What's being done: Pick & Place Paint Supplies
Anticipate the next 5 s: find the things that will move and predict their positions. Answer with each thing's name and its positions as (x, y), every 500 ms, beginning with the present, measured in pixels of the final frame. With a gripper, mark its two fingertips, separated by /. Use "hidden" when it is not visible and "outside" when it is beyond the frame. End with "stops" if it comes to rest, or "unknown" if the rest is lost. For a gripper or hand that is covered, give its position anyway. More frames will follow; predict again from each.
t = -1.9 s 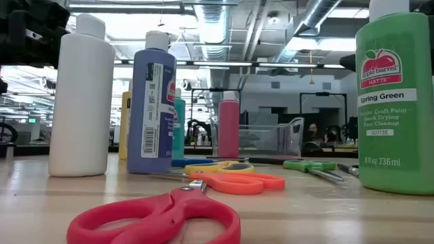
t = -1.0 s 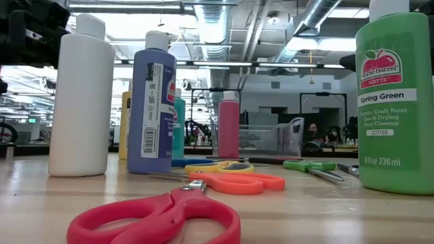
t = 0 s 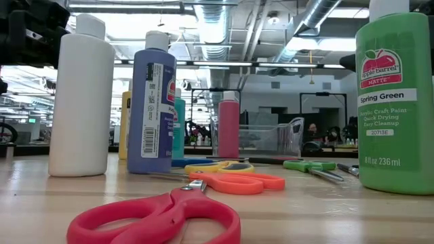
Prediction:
robot's left gripper: (111, 52)/(111, 52) (111, 52)/(111, 52) (111, 51)/(111, 51) (113, 28)/(113, 28) (132, 18)/(132, 18) (153, 22)/(154, 16) (148, 48)/(153, 39) (147, 59)/(153, 50) (148, 60)/(153, 52) (146, 74)/(150, 67) (142, 85)/(144, 79)

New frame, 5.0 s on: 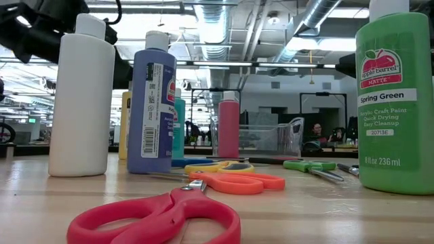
yellow paint bottle: (132, 122) (132, 122) (134, 122) (137, 119) (145, 98) (154, 74) (159, 48) (149, 23) (138, 5) (132, 0) hidden
robot's left gripper: (142, 85)/(144, 79) (138, 90)/(141, 84) (141, 91)/(142, 89) (142, 89)/(143, 86) (148, 70)/(149, 67) (154, 48)/(154, 43) (156, 19)/(155, 12) outside outside outside outside

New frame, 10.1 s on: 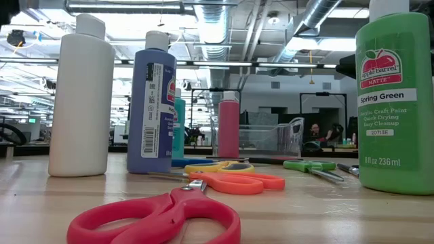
white paint bottle: (83, 99) (83, 99) (83, 99) (83, 99) (83, 99) (83, 99) (84, 96) (92, 80) (91, 61) (78, 36) (65, 10)
robot's left gripper: outside outside (118, 2)/outside (112, 31)/outside (114, 33)/(83, 8) (111, 36)/(81, 13) (105, 36)/(89, 24) (111, 28)/(96, 17) outside outside outside

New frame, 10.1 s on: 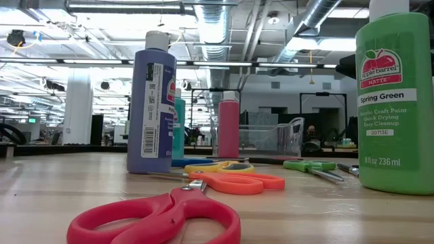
robot's left gripper: outside outside outside outside outside outside (178, 40)/(154, 16) (172, 48)/(145, 25) (174, 63)/(147, 42) (174, 52)/(150, 32) (168, 51)/(156, 41)

